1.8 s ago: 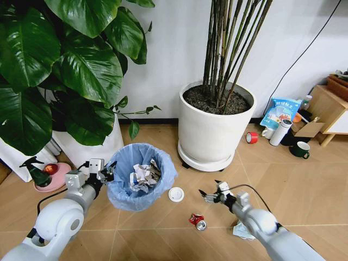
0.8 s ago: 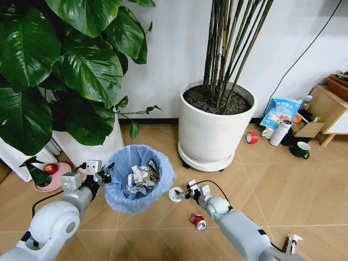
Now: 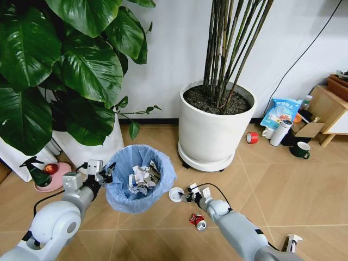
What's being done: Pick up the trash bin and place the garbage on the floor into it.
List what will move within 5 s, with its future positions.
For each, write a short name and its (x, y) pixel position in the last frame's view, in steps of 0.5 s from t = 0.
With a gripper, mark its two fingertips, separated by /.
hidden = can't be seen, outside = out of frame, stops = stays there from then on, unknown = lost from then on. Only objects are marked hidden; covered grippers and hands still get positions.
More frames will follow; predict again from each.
trash bin with blue liner: (140, 178) (141, 178) (141, 179) (142, 179) (143, 181) (147, 185) (162, 181) (166, 177) (165, 176) (164, 176) (161, 174)
white plastic cup lid: (176, 195) (176, 195) (179, 196) (182, 192) (191, 175) (201, 150) (189, 138) (167, 158) (163, 162) (160, 171) (147, 179)
robot's left gripper: (114, 165)/(114, 165) (114, 164)/(115, 164) (115, 165)/(115, 165) (115, 164)/(115, 164) (116, 167)/(117, 167) (123, 169)/(124, 169) (141, 164)/(142, 164) (144, 161)/(144, 161) (142, 160)/(142, 160) (140, 159)/(140, 159) (136, 160)/(136, 160)
robot's right gripper: (188, 188)/(179, 192) (185, 189)/(179, 193) (182, 193)/(181, 194) (183, 190)/(183, 190) (192, 171)/(192, 171) (208, 143)/(208, 143) (188, 132)/(188, 132) (175, 148)/(170, 153) (179, 144)/(165, 157) (193, 143)/(176, 158) (205, 139)/(187, 152)

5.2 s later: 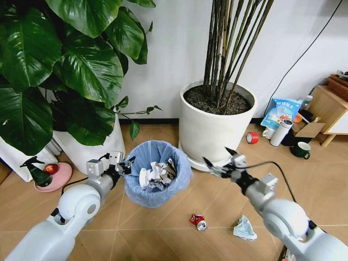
trash bin with blue liner: (158, 173) (160, 174) (162, 174) (162, 174) (162, 173) (162, 173) (161, 173) (160, 173) (159, 174) (158, 176) (163, 179)
white plastic cup lid: (144, 178) (146, 179) (147, 179) (147, 179) (146, 179) (146, 178) (146, 178) (145, 178) (144, 179) (143, 182) (149, 185)
crushed red soda can: (198, 222) (198, 222) (198, 222) (198, 222) (198, 222) (198, 222) (197, 220) (199, 214) (203, 183) (204, 147) (187, 145)
robot's left gripper: (134, 158)/(134, 158) (135, 158)/(135, 158) (138, 159)/(139, 159) (137, 159)/(138, 159) (137, 158)/(137, 158) (136, 158)/(137, 158) (136, 158)/(136, 158) (135, 158)/(136, 158) (133, 159)/(133, 159) (133, 161)/(133, 161) (140, 163)/(141, 163)
robot's right gripper: (220, 147)/(201, 156) (227, 188)/(212, 198) (215, 214)/(205, 229) (206, 208)/(196, 222) (200, 211)/(190, 224) (200, 212)/(191, 224) (197, 214)/(191, 222) (196, 213)/(191, 219) (205, 172)/(199, 176) (202, 140)/(195, 145) (180, 137)/(172, 144)

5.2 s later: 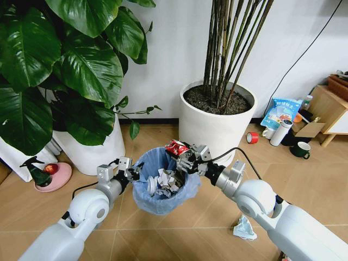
crushed red soda can: (178, 151) (176, 180) (173, 177) (172, 179) (171, 182) (171, 183) (171, 183) (172, 183) (173, 184) (173, 185) (176, 185)
light blue face mask: (245, 228) (245, 228) (245, 228) (245, 228) (245, 228) (245, 228) (245, 228) (243, 227) (245, 209) (231, 162) (190, 143)
robot's left gripper: (143, 164)/(143, 164) (143, 164)/(144, 164) (139, 162)/(140, 162) (135, 161)/(135, 161) (137, 164)/(137, 164) (136, 166)/(136, 166) (136, 165)/(137, 165) (137, 165)/(137, 165) (138, 166)/(138, 166) (138, 167)/(138, 167) (142, 168)/(142, 168)
robot's right gripper: (176, 144)/(168, 152) (180, 144)/(164, 160) (229, 143)/(209, 150) (248, 174)/(230, 180) (257, 209)/(240, 215) (246, 222)/(229, 225) (249, 226)/(231, 227) (245, 227)/(236, 227) (244, 208)/(244, 208) (226, 158)/(226, 158) (188, 142)/(188, 142)

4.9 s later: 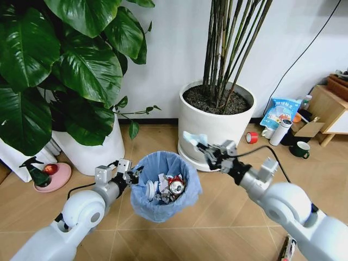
trash bin with blue liner: (165, 187) (164, 184) (165, 184) (165, 184) (166, 183) (166, 182) (163, 180) (162, 180) (164, 181) (165, 182) (166, 183)
crushed red soda can: (176, 185) (175, 183) (176, 183) (176, 182) (177, 181) (177, 180) (174, 178) (174, 178) (175, 179) (177, 181) (178, 182)
light blue face mask: (196, 140) (169, 156) (167, 176) (167, 173) (166, 170) (165, 168) (162, 166) (161, 166) (163, 166) (165, 167) (165, 168)
robot's right gripper: (196, 143)/(196, 143) (168, 158)/(167, 159) (168, 155)/(159, 165) (192, 136)/(174, 147) (187, 135)/(170, 147) (180, 125)/(163, 137) (214, 139)/(194, 146) (266, 170)/(243, 172) (306, 231)/(282, 225) (310, 254)/(286, 244) (297, 253)/(279, 245)

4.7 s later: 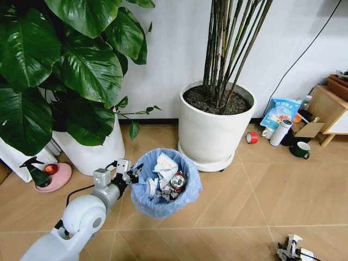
trash bin with blue liner: (166, 183) (166, 183) (166, 183) (165, 183) (163, 183) (164, 185) (164, 185) (163, 183) (160, 182) (156, 182) (159, 182)
white plastic cup lid: (151, 188) (151, 188) (151, 188) (150, 188) (148, 188) (149, 190) (149, 189) (148, 188) (145, 187) stops
crushed red soda can: (178, 182) (178, 182) (178, 182) (177, 182) (175, 181) (175, 182) (176, 182) (175, 181) (172, 177) (169, 177) (172, 177)
light blue face mask: (165, 168) (166, 168) (166, 168) (165, 169) (163, 169) (163, 169) (164, 169) (163, 167) (160, 165) stops
long toothpaste box: (290, 252) (289, 244) (289, 237) (277, 203) (236, 155) (191, 140) (169, 151) (160, 173) (157, 172) (153, 173) (156, 173)
robot's left gripper: (141, 166)/(142, 166) (141, 166)/(142, 166) (142, 166)/(142, 166) (141, 166)/(142, 166) (136, 167)/(137, 167) (141, 169)/(141, 169) (140, 167)/(141, 168) (140, 167)/(140, 167) (136, 166)/(136, 166) stops
robot's right gripper: (303, 254)/(280, 244) (292, 252)/(279, 246) (285, 249)/(284, 249) (282, 203)/(282, 203) (228, 150)/(228, 150) (191, 131)/(191, 131) (155, 152)/(154, 152) (162, 150)/(153, 159) (197, 132)/(178, 141) (237, 141)/(214, 146) (266, 161)/(239, 162)

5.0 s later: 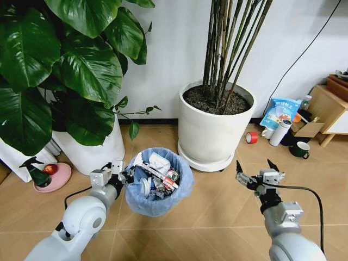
trash bin with blue liner: (159, 182) (161, 182) (162, 183) (162, 185) (161, 187) (161, 188) (160, 188) (159, 188) stops
white plastic cup lid: (145, 188) (146, 188) (146, 189) (147, 191) (147, 193) (146, 194) (144, 194) (144, 195) stops
light blue face mask: (159, 165) (160, 165) (161, 166) (162, 168) (161, 169) (160, 170) (159, 170) (158, 171) (157, 171) stops
robot's left gripper: (134, 166)/(135, 166) (135, 168)/(136, 168) (136, 168)/(136, 168) (136, 170)/(136, 170) (136, 172)/(136, 172) (134, 173)/(134, 173) (134, 173)/(134, 173) (133, 174)/(134, 174) (131, 175)/(132, 175) stops

